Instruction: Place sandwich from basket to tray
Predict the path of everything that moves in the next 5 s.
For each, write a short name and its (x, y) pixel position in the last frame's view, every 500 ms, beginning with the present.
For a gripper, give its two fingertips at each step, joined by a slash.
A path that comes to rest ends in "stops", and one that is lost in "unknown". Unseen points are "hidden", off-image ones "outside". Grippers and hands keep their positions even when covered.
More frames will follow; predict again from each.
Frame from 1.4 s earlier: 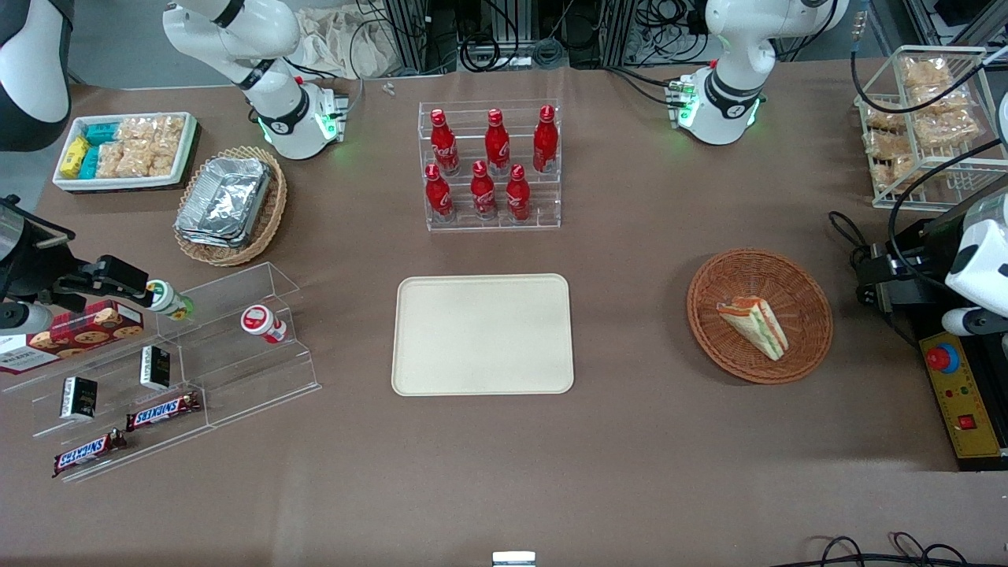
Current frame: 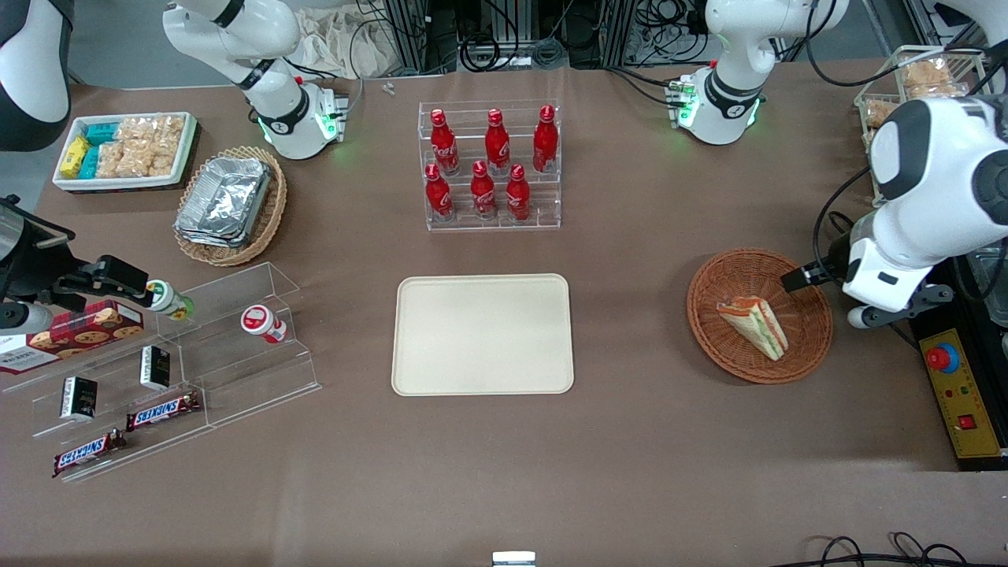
wrapped triangular sandwich: (756, 324) (756, 324) (756, 324) (756, 324) (761, 320) (785, 306) (744, 299) (668, 299) (593, 317) (559, 334) (548, 335)
gripper: (789, 287)/(838, 270) (756, 306)/(792, 280) (745, 325)/(773, 296) (743, 324)/(767, 297) (755, 313)/(762, 304) (782, 295)/(787, 289) (740, 284)/(748, 280) (666, 274)/(675, 272) (591, 291)/(598, 291) (558, 311)/(565, 311) (545, 315)/(552, 314)

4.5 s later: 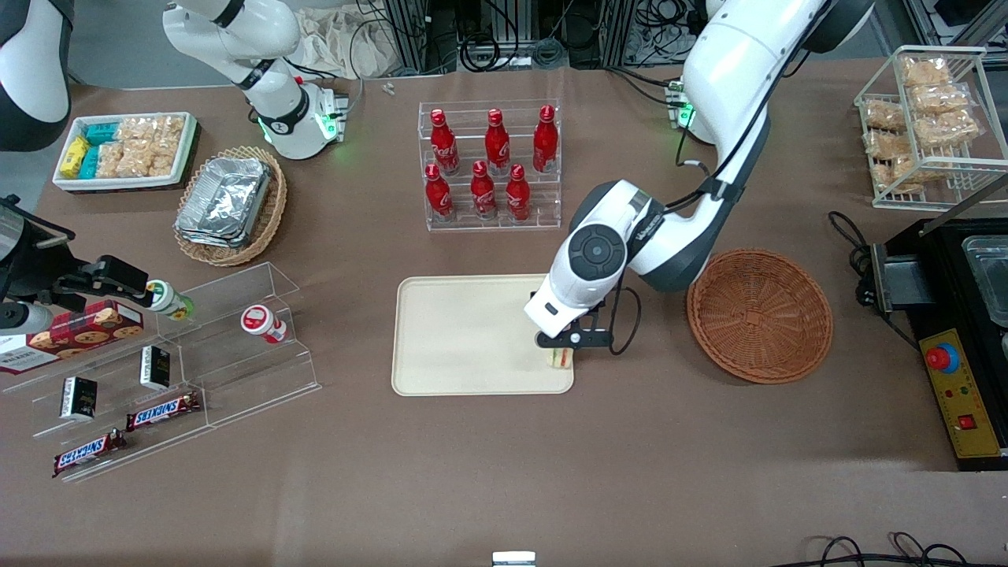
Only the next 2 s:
gripper: (559, 310)/(566, 310) (546, 315)/(553, 314) (536, 319)/(561, 316) (588, 300)/(637, 295) (713, 293)/(768, 294)

